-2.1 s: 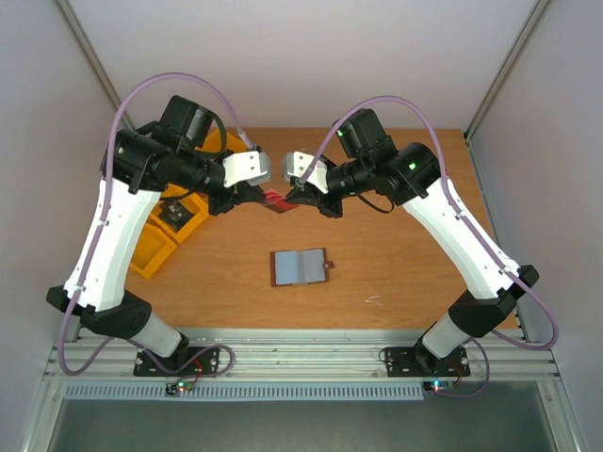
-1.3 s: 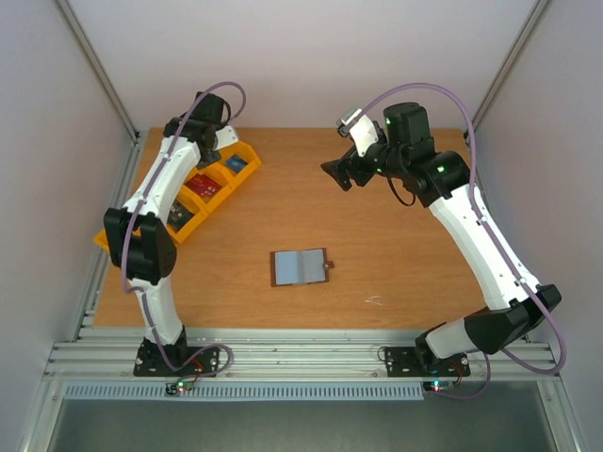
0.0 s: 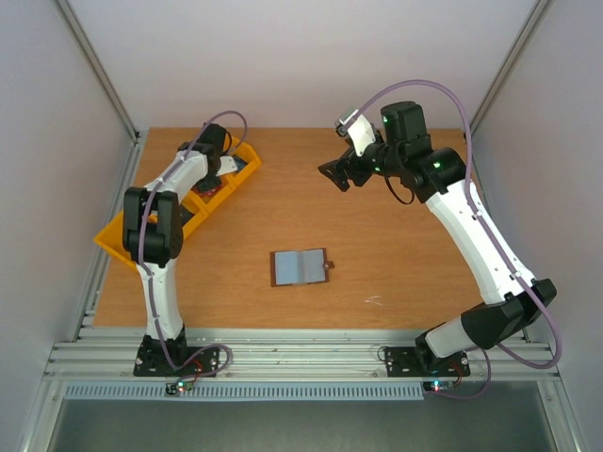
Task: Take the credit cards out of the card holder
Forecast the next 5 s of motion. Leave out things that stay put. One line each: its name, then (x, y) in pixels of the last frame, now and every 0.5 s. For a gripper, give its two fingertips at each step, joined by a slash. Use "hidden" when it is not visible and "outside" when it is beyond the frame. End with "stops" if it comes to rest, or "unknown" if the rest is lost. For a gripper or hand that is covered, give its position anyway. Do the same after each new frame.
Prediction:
brown card holder: (300, 266) (300, 266) (300, 266) (299, 267) (297, 267) (291, 242) (286, 217) (275, 202) (271, 204) (268, 206) (260, 190)
red credit card: hidden hidden hidden hidden hidden hidden hidden hidden hidden (288, 203) (278, 191)
robot's left gripper: (197, 170)/(204, 186) (214, 156)/(235, 177) (246, 249)/(269, 246) (269, 264)/(288, 256) (273, 260)/(290, 256) (261, 207)/(272, 226) (270, 219)/(270, 220) (262, 206)/(262, 206) (257, 210)/(257, 210) (255, 210)/(256, 211) (248, 186)/(262, 210)
robot's right gripper: (323, 171)/(340, 133) (322, 174)/(343, 149) (325, 244)/(344, 237) (312, 258)/(324, 256) (304, 252)/(304, 252) (304, 197)/(304, 197) (294, 206)/(293, 204) (308, 203)/(309, 190) (299, 209)/(300, 198) (279, 212)/(279, 210) (273, 192)/(274, 192)

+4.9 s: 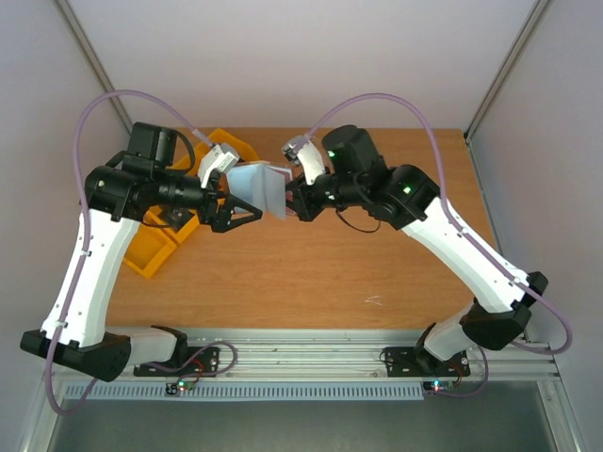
brown card holder: (261, 189) (257, 191) (286, 183) (275, 192) (262, 195) (257, 197) (261, 197) (261, 197) (261, 197) (262, 198) (271, 195)
red credit card: (280, 191) (272, 189) (302, 184) (288, 191) (276, 196) (271, 198) (268, 199) stops
robot's left gripper: (249, 190)/(261, 215) (243, 182)/(263, 200) (221, 173)/(245, 194) (248, 183)/(254, 189) (260, 194)/(263, 196) (264, 193)/(264, 193) (258, 194)/(258, 194) (258, 196)/(258, 196) (258, 196)/(258, 197) (257, 199)/(257, 199) (253, 198)/(253, 198)
robot's right gripper: (273, 195)/(273, 194) (273, 195)/(274, 195) (296, 190)/(297, 190) (284, 197)/(284, 197) (263, 207)/(264, 206) (262, 206)/(262, 206) (281, 210)/(279, 194) (281, 201)/(281, 200) (281, 201)/(281, 200) (283, 201)/(283, 200) (294, 197)/(294, 196)

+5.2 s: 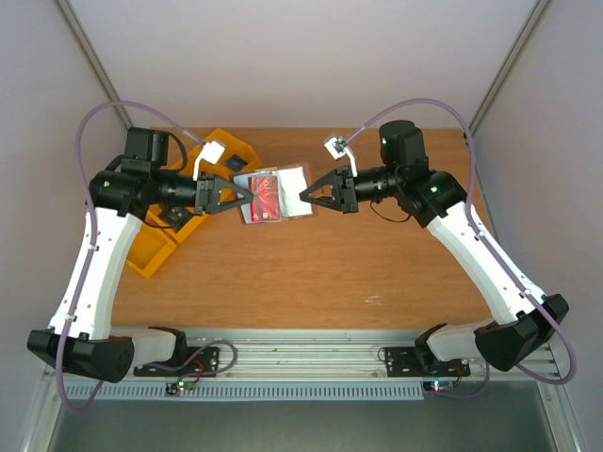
brown card holder: (275, 194) (280, 215) (287, 241) (293, 266) (298, 268) stops
red credit card: (264, 198) (257, 194) (249, 189) (241, 185) (249, 197) (254, 204) (258, 194) (263, 174) (267, 162) (267, 161) hidden
robot's left gripper: (252, 197)/(252, 197) (250, 197)/(250, 197) (228, 182)/(228, 182) (231, 185)/(231, 185) (238, 194)/(238, 194) (244, 205)/(244, 205) (227, 180)/(240, 192) (256, 174)/(257, 211) (266, 160)/(262, 178) (257, 163)/(257, 163) (215, 153)/(215, 153)
robot's right gripper: (301, 195)/(301, 194) (306, 195)/(306, 194) (314, 206)/(314, 206) (308, 256)/(313, 256) (306, 200)/(317, 183) (267, 206)/(265, 196) (269, 182)/(269, 182) (273, 160)/(273, 160) (271, 161)/(271, 161) (273, 156)/(284, 167) (349, 153)/(374, 160)

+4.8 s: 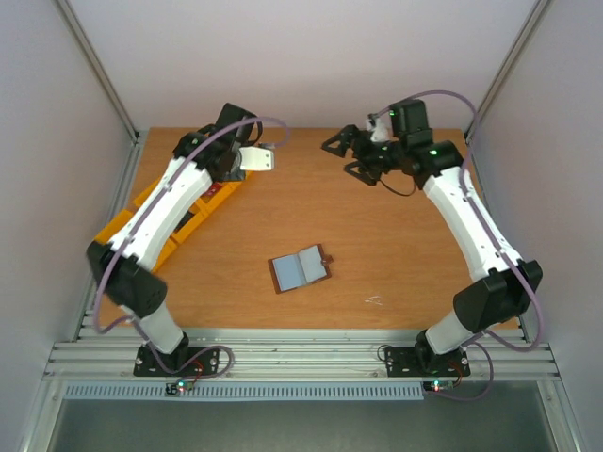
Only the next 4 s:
robot's left gripper: (232, 157)/(232, 157) (203, 162)/(203, 162) (203, 169)/(203, 169) (197, 166)/(207, 184) (193, 158)/(210, 185) (192, 154)/(223, 168) (184, 213)/(216, 217) (193, 216)/(224, 223) (188, 201)/(220, 206)
robot's right gripper: (321, 151)/(345, 157) (355, 155)/(379, 164) (353, 155)/(376, 165) (351, 154)/(372, 164) (350, 156)/(371, 165) (371, 160)/(399, 153) (400, 209)/(435, 203) (395, 217)/(428, 209) (394, 206)/(425, 196)

